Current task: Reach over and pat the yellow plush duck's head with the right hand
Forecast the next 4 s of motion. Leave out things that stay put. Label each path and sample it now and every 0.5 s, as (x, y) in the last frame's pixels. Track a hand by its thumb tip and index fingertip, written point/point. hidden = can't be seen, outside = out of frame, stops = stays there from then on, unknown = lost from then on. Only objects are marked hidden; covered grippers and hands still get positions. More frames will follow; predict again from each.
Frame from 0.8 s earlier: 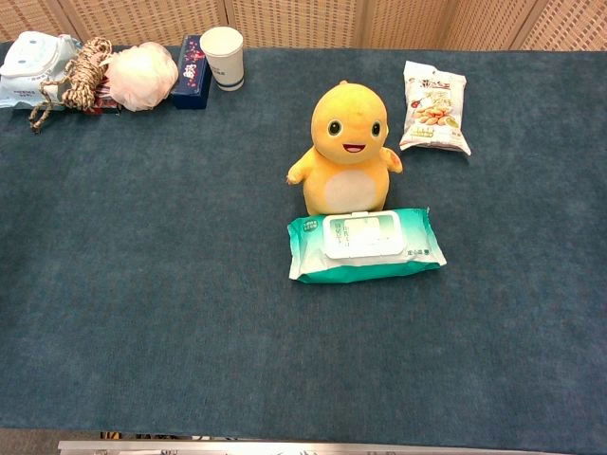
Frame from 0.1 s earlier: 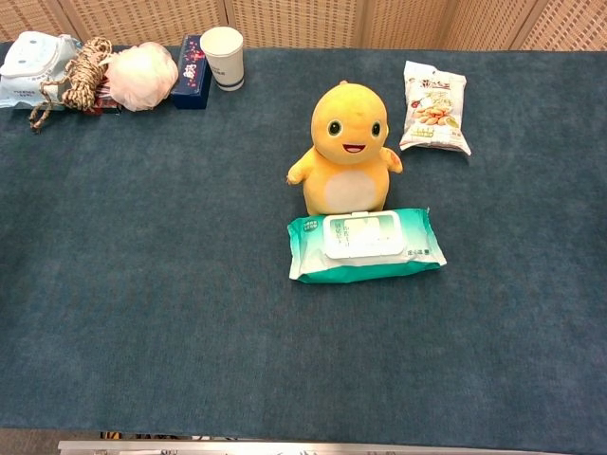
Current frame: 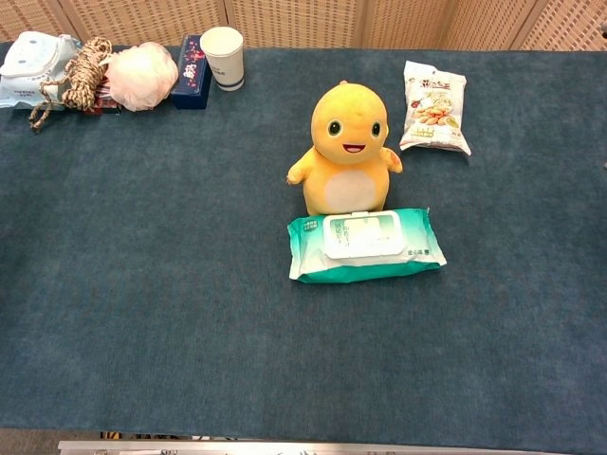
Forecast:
right robot hand: outside outside (389, 114)/(359, 50) (334, 127)/(309, 68) (316, 136)/(296, 80) (319, 132)/(302, 78) (313, 130)/(291, 73) (312, 135)/(293, 81) (334, 103)/(318, 49)

